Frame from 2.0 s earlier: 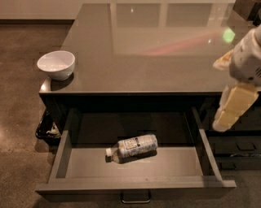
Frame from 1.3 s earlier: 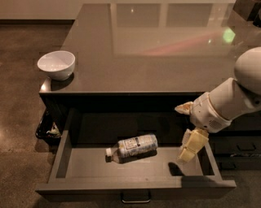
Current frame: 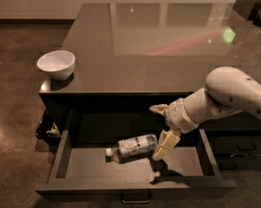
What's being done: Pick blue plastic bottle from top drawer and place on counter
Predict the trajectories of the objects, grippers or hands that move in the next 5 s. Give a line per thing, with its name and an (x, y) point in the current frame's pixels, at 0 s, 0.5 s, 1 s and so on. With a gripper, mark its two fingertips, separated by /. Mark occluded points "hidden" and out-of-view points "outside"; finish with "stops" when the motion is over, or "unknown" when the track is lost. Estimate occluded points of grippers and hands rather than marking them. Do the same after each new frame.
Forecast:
blue-labeled plastic bottle: (134, 147) (134, 147) (134, 147) (134, 147) (134, 147) (134, 147) (134, 147) (134, 148) (134, 150) (136, 146) (143, 131)
robot gripper: (150, 108)/(156, 158) (141, 112)/(149, 161) (142, 114)/(150, 162) (143, 115)/(149, 161) (142, 113)/(145, 158) (136, 115)/(139, 158) (135, 120)/(138, 163) (134, 126)/(137, 166) (133, 130)/(135, 163) (135, 129)/(137, 156) (144, 117)/(144, 141)

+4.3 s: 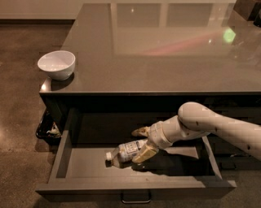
blue-labeled plastic bottle: (134, 151) (141, 136) (148, 121) (146, 100) (144, 79) (137, 65) (130, 52) (133, 62) (131, 67) (127, 68) (126, 68)
robot gripper: (132, 133)/(135, 161) (141, 121)/(142, 146) (149, 109)/(149, 130) (147, 87)/(149, 111) (146, 65)/(148, 91) (137, 52)/(140, 77) (128, 38)/(131, 62) (132, 49)/(134, 72) (130, 55)/(131, 76) (126, 57)/(127, 76) (125, 58)/(126, 76)

